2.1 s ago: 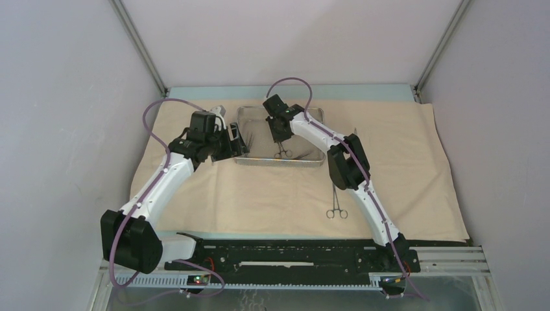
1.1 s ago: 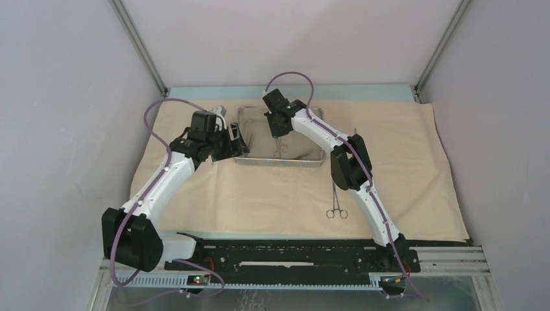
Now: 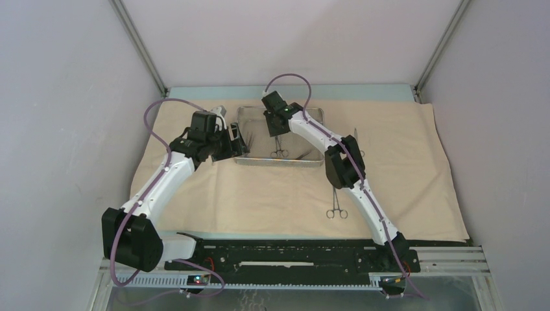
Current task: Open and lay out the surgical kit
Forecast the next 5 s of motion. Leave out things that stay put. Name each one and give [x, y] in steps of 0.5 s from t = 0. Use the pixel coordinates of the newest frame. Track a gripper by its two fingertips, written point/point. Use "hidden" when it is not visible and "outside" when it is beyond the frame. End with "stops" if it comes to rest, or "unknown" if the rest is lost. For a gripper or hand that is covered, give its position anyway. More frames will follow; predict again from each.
ring-handled steel forceps: [278, 142] [278, 140] [278, 137] [281, 134] [290, 130] [294, 131] [293, 137] [292, 143] stops
robot's right gripper: [274, 134]/[279, 133] [276, 134]/[276, 134] [276, 133]/[276, 133] [274, 123]/[274, 123] [278, 112]/[278, 112] [309, 123]/[309, 123] [308, 129]/[312, 129] [296, 144]/[307, 144] [295, 148]/[306, 148] [297, 148]/[297, 148] [298, 146]/[298, 146]

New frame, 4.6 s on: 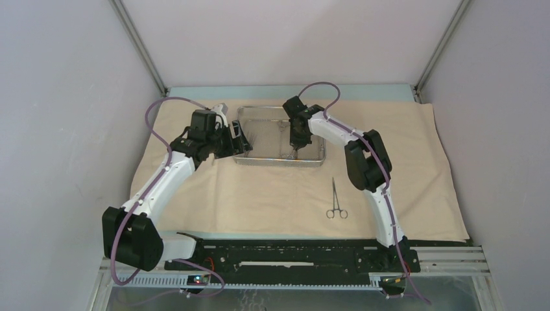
ring-handled steel forceps: [290, 145] [290, 143] [289, 141] [286, 136] [283, 130] [282, 129] [279, 128] [275, 127] [261, 116] [268, 127] [281, 136]
slim dark metal handle: [297, 150] [296, 146] [294, 142] [291, 138] [289, 132] [285, 131] [282, 132] [278, 133] [296, 143] [290, 144] [290, 144]
robot's left gripper: [235, 151]/[251, 148] [235, 151]/[251, 148] [239, 149]/[255, 144] [258, 134]/[272, 129] [270, 141]/[282, 135] [281, 131]/[281, 131] [278, 130]/[278, 130] [273, 131]/[273, 131] [260, 121]/[260, 121] [264, 130]/[264, 130] [285, 143]/[285, 143]
robot's right gripper: [297, 148]/[297, 148] [299, 144]/[299, 144] [294, 138]/[294, 138] [292, 133]/[292, 133] [286, 127]/[286, 127] [284, 124]/[284, 124] [284, 123]/[284, 123] [280, 124]/[280, 124] [296, 134]/[302, 135] [294, 127]/[304, 129] [285, 122]/[295, 124]

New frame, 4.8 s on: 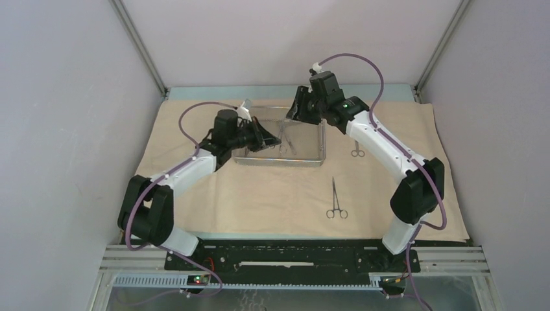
ring-handled steel forceps: [278, 135] [285, 138] [288, 143] [300, 154] [330, 187] [322, 195] [314, 199] stops
robot's left gripper: [280, 141]/[280, 141] [286, 142]/[286, 142] [289, 147]/[289, 147] [274, 152]/[290, 147] [259, 154]/[278, 151] [252, 154]/[272, 150] [250, 153]/[270, 149] [250, 153]/[270, 149] [250, 153]/[269, 149] [248, 151]/[268, 146] [244, 145]/[264, 140]
robot's right gripper: [288, 116]/[299, 118] [287, 125]/[296, 127] [291, 129]/[291, 129] [299, 138]/[299, 138] [331, 174]/[331, 174] [318, 187]/[318, 187] [313, 187]/[313, 187] [312, 190]/[312, 190] [308, 191]/[315, 190] [305, 169]/[315, 169] [295, 139]/[303, 138]

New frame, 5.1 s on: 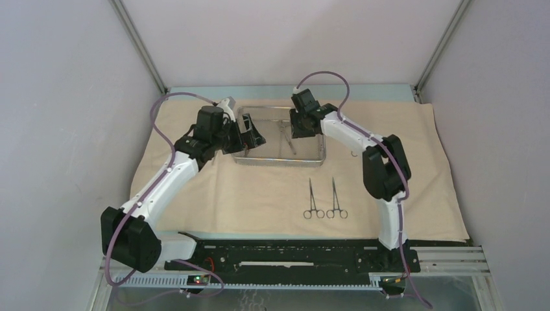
slim dark metal handle: [290, 144] [290, 144] [290, 144] [288, 144] [281, 129] [266, 130] [259, 134] [244, 138] [224, 143] [205, 147] [205, 148]
robot's left gripper: [244, 145]/[264, 140] [243, 145]/[263, 140] [243, 145]/[263, 140] [243, 145]/[263, 140] [244, 146]/[264, 140] [246, 142]/[265, 136] [253, 141]/[261, 138] [258, 140]/[258, 140] [233, 138]/[233, 138] [206, 149]/[206, 149] [204, 148]/[204, 148]
robot's right gripper: [294, 137]/[302, 136] [285, 129]/[292, 128] [284, 132]/[290, 131] [286, 132]/[286, 132] [283, 116]/[283, 116] [266, 113]/[266, 113] [258, 119]/[258, 119] [254, 120]/[255, 120] [266, 122]/[281, 122] [287, 130]/[302, 130] [290, 125]/[305, 126]

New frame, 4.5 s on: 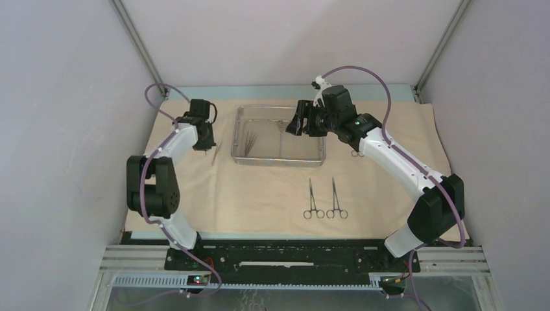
robot's left gripper: [206, 149]/[206, 149] [204, 148]/[204, 148] [205, 151]/[206, 151] [204, 154]/[206, 154] [200, 153]/[210, 153] [206, 143]/[224, 138] [217, 149]/[234, 143] [219, 151]/[236, 144] [220, 151]/[237, 145] stops
robot's right gripper: [287, 130]/[302, 130] [290, 125]/[305, 126] [291, 124]/[305, 125] [290, 125]/[305, 125] [290, 125]/[305, 125] [276, 124]/[291, 124] [266, 123]/[278, 123] [273, 140]/[285, 136] [280, 157]/[290, 151] [279, 159]/[289, 151] [278, 161]/[287, 152]

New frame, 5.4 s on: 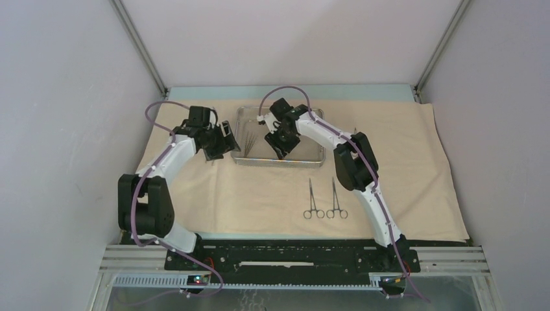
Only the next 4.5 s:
small steel scissors: hidden hidden hidden [290, 125] [290, 125] hidden [291, 131] [292, 133] [289, 139] [294, 148]
robot's right gripper: [281, 160]/[288, 153] [283, 155]/[288, 151] [280, 122]/[292, 118] [286, 125]/[297, 124] [281, 121]/[295, 120] [282, 127]/[294, 124] [287, 133]/[296, 130] [287, 136]/[296, 133] [284, 145]/[293, 141] [295, 153]/[302, 151]

